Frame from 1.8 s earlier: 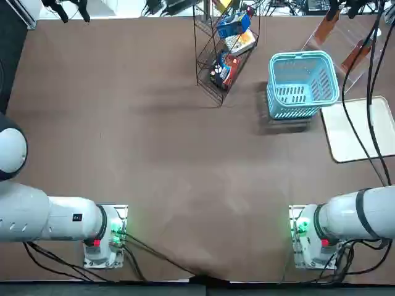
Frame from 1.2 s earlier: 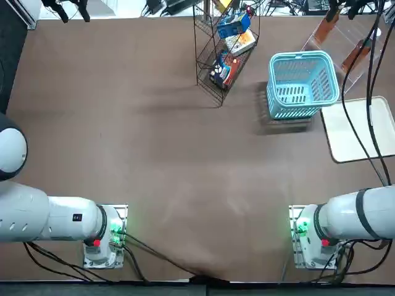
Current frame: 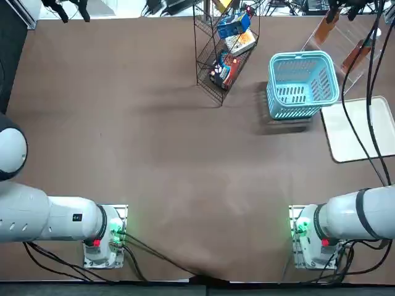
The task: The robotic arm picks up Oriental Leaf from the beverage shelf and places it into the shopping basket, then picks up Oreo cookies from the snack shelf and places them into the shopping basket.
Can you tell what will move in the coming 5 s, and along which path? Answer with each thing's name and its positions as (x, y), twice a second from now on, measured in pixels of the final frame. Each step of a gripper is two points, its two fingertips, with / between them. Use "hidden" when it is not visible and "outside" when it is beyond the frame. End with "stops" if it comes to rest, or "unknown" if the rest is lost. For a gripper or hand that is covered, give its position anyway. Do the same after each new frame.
right gripper: (328, 22)/(351, 18) (337, 24)/(359, 20) (359, 28)/(378, 21) (375, 24)/(388, 19) (384, 23)/(394, 19) (379, 27)/(393, 22) (373, 32)/(391, 24) (368, 37)/(387, 28) (364, 43)/(382, 33) (360, 49)/(376, 38) (361, 49)/(373, 41)

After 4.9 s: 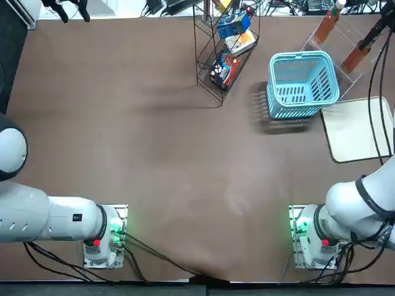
amber tea bottle with white cap: (359, 53) (360, 52) (362, 50) (368, 41) (372, 39) (350, 41) (336, 48) (326, 57) (316, 71) (309, 83) (306, 87)
right gripper: (360, 49)/(373, 41) (362, 47)/(372, 42) (363, 46)/(373, 40) (372, 35)/(382, 31) (375, 32)/(386, 28) (353, 31)/(365, 28) (338, 37)/(351, 35) (326, 46)/(339, 45) (315, 63)/(328, 62) (307, 77)/(320, 75) (304, 82)/(319, 80)

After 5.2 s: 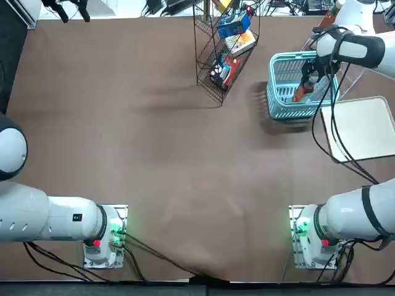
right gripper: (302, 83)/(321, 81) (307, 72)/(324, 71) (317, 55)/(336, 54) (323, 42)/(344, 40) (314, 34)/(334, 29) (298, 28)/(319, 17) (288, 28)/(304, 16) (278, 29)/(289, 16) (268, 31)/(275, 16) (262, 33)/(268, 18) (256, 34)/(263, 18)

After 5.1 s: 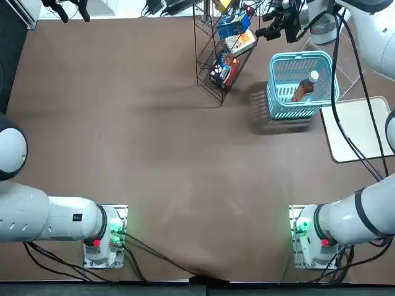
right gripper: (256, 34)/(262, 18) (253, 33)/(260, 18) (249, 33)/(256, 17) (245, 29)/(250, 12) (242, 28)/(248, 12) (239, 28)/(246, 11) (238, 29)/(245, 12) (237, 30)/(243, 13) (236, 31)/(242, 14) (236, 30)/(240, 16) (236, 29)/(239, 16)

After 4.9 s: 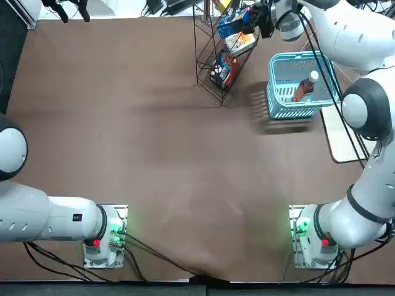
blue Oreo box: (234, 23) (233, 23) (234, 13) (235, 10) (242, 11) (254, 11) (272, 12) (291, 23) (309, 29) (312, 33) (312, 41)
right gripper: (236, 30)/(239, 17) (235, 28)/(239, 15) (237, 18)/(241, 6) (239, 15)/(243, 3) (247, 16)/(250, 4) (259, 17)/(261, 4) (279, 17)/(280, 5) (300, 25)/(299, 12) (315, 27)/(311, 17) (314, 28)/(322, 23) (308, 33)/(322, 32)

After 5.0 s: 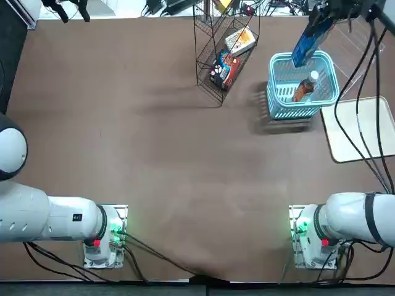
blue Oreo box: (312, 41) (307, 51) (300, 58) (292, 73) (288, 83) (287, 86) stops
right gripper: (308, 33)/(322, 32) (302, 42)/(316, 41) (296, 49)/(310, 49) (288, 66)/(302, 65) (283, 77)/(296, 76) (282, 78)/(297, 77) (290, 66)/(308, 65) (299, 54)/(318, 52) (311, 44)/(332, 42) (330, 39)/(352, 38) (335, 36)/(358, 35)

